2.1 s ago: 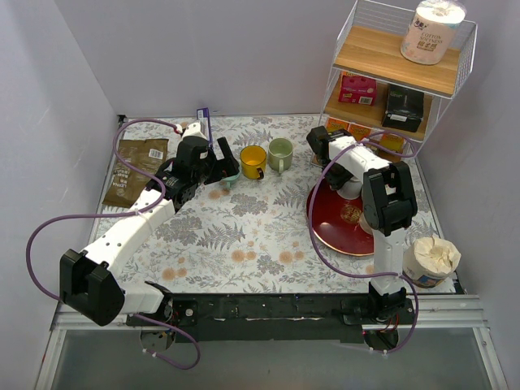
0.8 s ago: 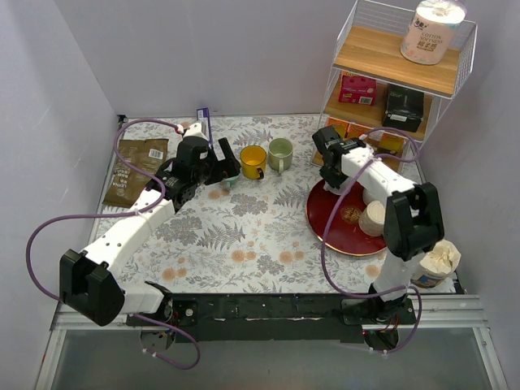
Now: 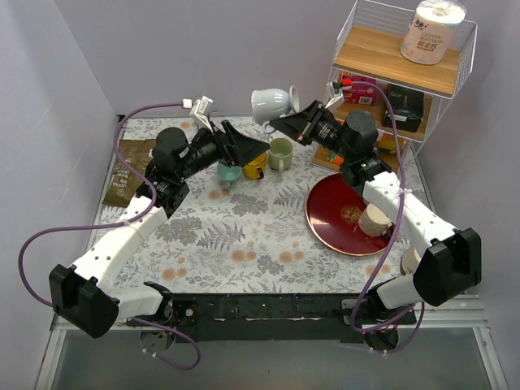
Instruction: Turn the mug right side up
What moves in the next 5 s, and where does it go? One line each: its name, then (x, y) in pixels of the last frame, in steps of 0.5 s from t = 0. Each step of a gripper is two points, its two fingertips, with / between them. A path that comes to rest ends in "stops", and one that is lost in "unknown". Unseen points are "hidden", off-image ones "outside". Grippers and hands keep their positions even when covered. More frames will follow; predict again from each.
pale blue footed mug: (273, 105) (276, 71) (275, 74) (273, 75) (271, 75) (265, 88) (230, 114) hidden hidden hidden hidden
robot's left gripper: (253, 143)/(269, 144) (255, 107)/(261, 115) (262, 99)/(264, 104) (263, 100)/(265, 103) (264, 101)/(265, 102) (256, 106)/(258, 105) (224, 128)/(228, 127) (189, 172)/(193, 171) (192, 178)/(196, 177) (199, 175)/(203, 174) (194, 176)/(208, 173)
robot's right gripper: (272, 121)/(273, 121) (273, 93)/(273, 92) (271, 98)/(271, 97) (269, 98)/(269, 98) (265, 98)/(265, 98) (255, 118)/(258, 117) (249, 154)/(254, 159) (253, 168)/(260, 174) (258, 167)/(266, 172) (267, 165)/(275, 171) (273, 169)/(282, 175)

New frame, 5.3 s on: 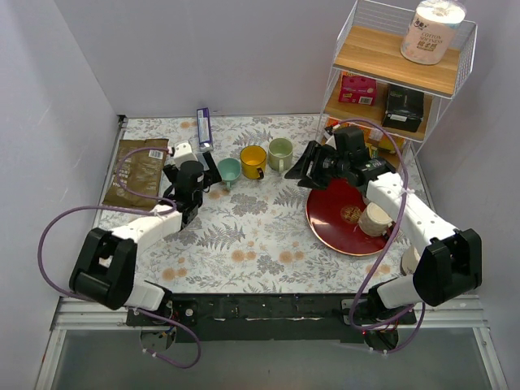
cream mug with dark handle: (376, 219) (376, 219) (376, 219) (372, 219) (362, 218) (359, 218) (357, 217) (356, 216) (357, 214) (352, 204) (325, 169)
robot's left gripper: (185, 174)/(211, 166) (173, 161)/(201, 148) (180, 168)/(207, 157) (182, 168)/(209, 158) (180, 166)/(208, 156) (181, 166)/(209, 157) (183, 168)/(211, 158) (184, 168)/(211, 159) (184, 169)/(211, 159) (184, 169)/(211, 159) (206, 168)/(230, 163)
robot's right gripper: (287, 175)/(298, 182) (355, 175)/(375, 182) (375, 212)/(397, 219) (375, 212)/(395, 220) (362, 209)/(379, 218) (356, 215)/(373, 223) (355, 218)/(369, 225) (348, 225)/(365, 230) (355, 226)/(358, 228) (348, 225)/(350, 225) (324, 183)/(325, 184)

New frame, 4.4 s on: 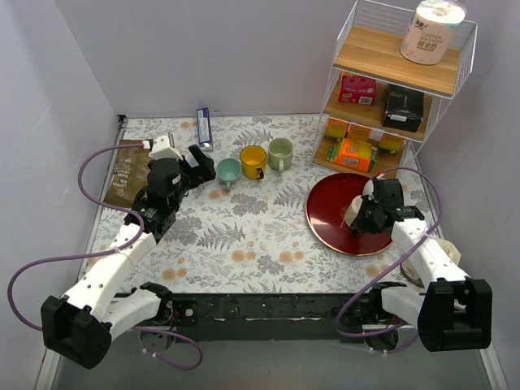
cream mug with dark handle: (358, 212) (337, 183) (293, 133) (268, 104) (263, 103) (260, 104) (257, 106) (255, 111) (244, 114) hidden hidden
robot's left gripper: (184, 169)/(211, 159) (193, 170)/(219, 161) (239, 156)/(254, 155) (255, 135)/(254, 135) (258, 128)/(256, 128) (259, 128)/(258, 128) (261, 132)/(260, 131) (257, 135)/(258, 133) (213, 150)/(216, 148) (173, 177)/(177, 175) (176, 192)/(179, 190)
robot's right gripper: (354, 225)/(355, 226) (333, 196)/(334, 197) (291, 151)/(292, 151) (266, 125)/(266, 125) (262, 126)/(262, 125) (260, 127)/(260, 126) (260, 131)/(260, 131) (254, 158)/(260, 160) (264, 176)/(273, 180) (270, 179)/(278, 182) (272, 176)/(280, 180)

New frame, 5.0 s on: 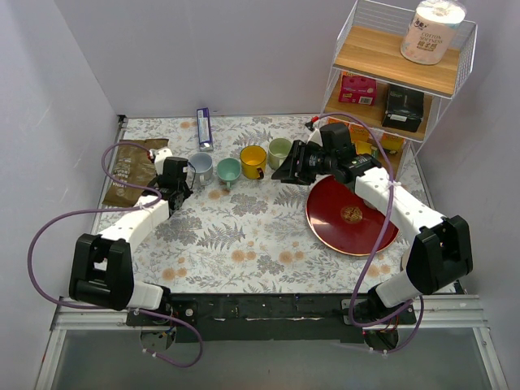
round speckled white mug: (379, 195) (379, 195) (379, 195) (379, 195) (379, 195) (379, 195) (379, 195) (379, 195) (375, 193) (369, 192) (332, 167)
robot's left gripper: (176, 192)/(179, 190) (178, 195)/(181, 194) (175, 196)/(187, 191) (166, 194)/(191, 181) (163, 192)/(188, 176) (165, 191)/(191, 175) (165, 190)/(191, 175) (165, 190)/(191, 174) (165, 190)/(191, 174) (166, 190)/(192, 174) (185, 170)/(209, 156)
robot's right gripper: (272, 176)/(280, 180) (275, 176)/(284, 180) (285, 174)/(304, 179) (349, 155)/(376, 159) (382, 177)/(411, 177) (369, 198)/(394, 194) (370, 203)/(394, 200) (372, 204)/(392, 202) (381, 207)/(384, 207) (373, 207)/(376, 207) (344, 183)/(347, 183)

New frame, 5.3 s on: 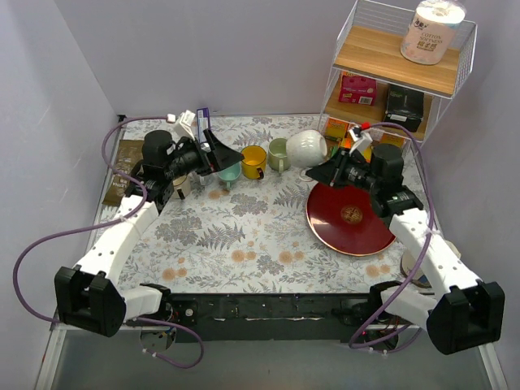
round speckled white mug: (306, 150) (273, 138) (262, 133) (260, 131) (258, 132) (256, 135) (254, 136) (235, 151) (208, 178) (200, 197) (197, 204)
robot's left gripper: (228, 161)/(244, 156) (253, 160)/(262, 163) (257, 158)/(262, 159) (259, 159)/(261, 159) (258, 159)/(259, 159) (256, 160)/(257, 161) (253, 161)/(255, 161) (243, 167)/(246, 166) (208, 198)/(212, 197) (197, 226)/(200, 225) (197, 227)/(200, 226)
robot's right gripper: (308, 171)/(310, 171) (271, 161)/(272, 161) (263, 157)/(264, 157) (260, 155)/(261, 156) (260, 156)/(260, 157) (257, 159)/(259, 159) (259, 160)/(261, 161) (269, 161)/(275, 162) (293, 168)/(314, 171) (294, 172)/(315, 180) (294, 178)/(314, 185)

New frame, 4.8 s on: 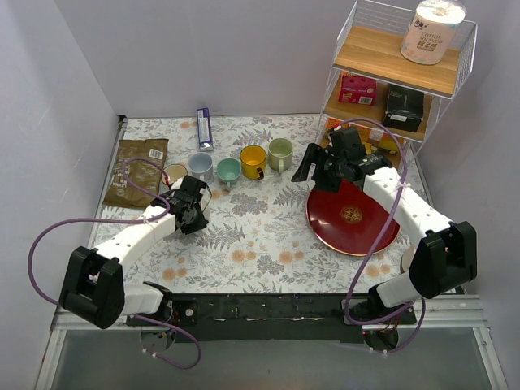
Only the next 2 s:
robot's left gripper: (196, 228)/(200, 227) (196, 228)/(202, 225) (191, 229)/(205, 223) (174, 207)/(203, 193) (152, 173)/(181, 156)
robot's right gripper: (293, 179)/(313, 187) (296, 173)/(315, 180) (296, 171)/(315, 179) (316, 154)/(337, 162) (351, 137)/(376, 147)

